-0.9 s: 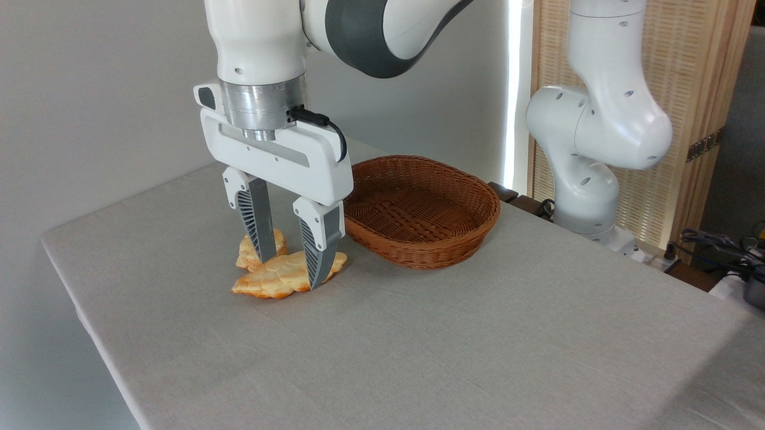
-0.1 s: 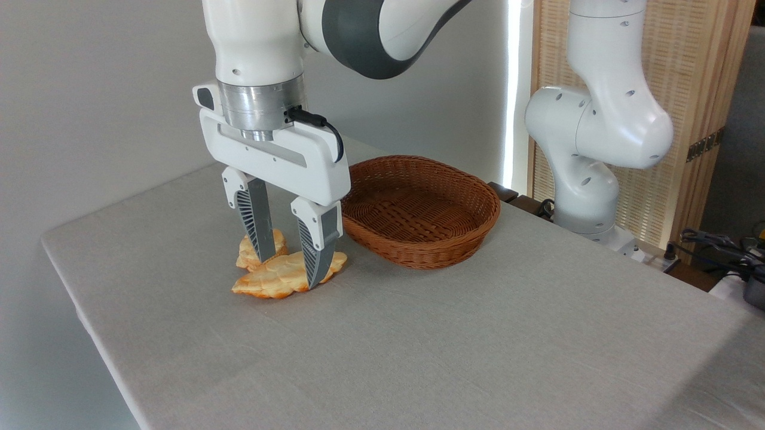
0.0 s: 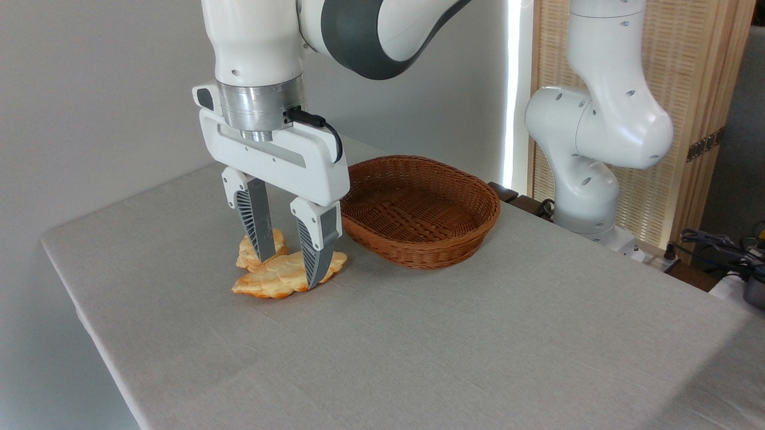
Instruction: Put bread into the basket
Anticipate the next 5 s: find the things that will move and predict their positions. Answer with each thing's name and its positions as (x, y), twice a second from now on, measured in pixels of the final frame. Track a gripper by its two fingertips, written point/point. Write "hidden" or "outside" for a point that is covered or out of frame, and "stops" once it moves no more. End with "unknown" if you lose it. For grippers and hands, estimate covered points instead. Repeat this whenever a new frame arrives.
small round bread roll: (262, 250) (262, 250) (262, 250) (262, 250) (262, 250) (257, 251) (252, 253) (250, 253) (248, 253) (253, 244) (261, 230)
robot gripper: (264, 263)/(311, 288) (259, 258)/(303, 284) (248, 235)/(288, 260) (248, 226)/(293, 239) (245, 239)/(290, 247) (241, 245)/(285, 252) (235, 247)/(279, 254) (234, 248)/(275, 256) (236, 248)/(271, 256) (241, 238)/(274, 247) (249, 222)/(282, 232)

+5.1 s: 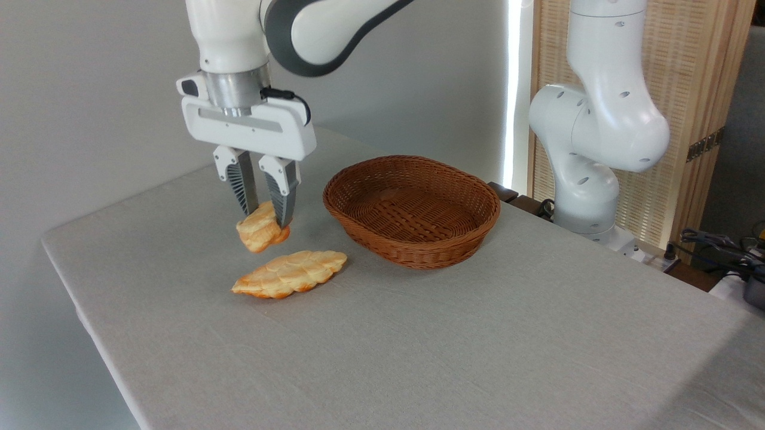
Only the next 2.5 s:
small round bread roll: (263, 227) (311, 188) (360, 170) (410, 201) stops
robot gripper: (251, 219)/(283, 229) (298, 178)/(329, 189) (350, 160)/(375, 170) (360, 164)/(381, 170) (310, 181)/(344, 195) (296, 221)/(335, 247)

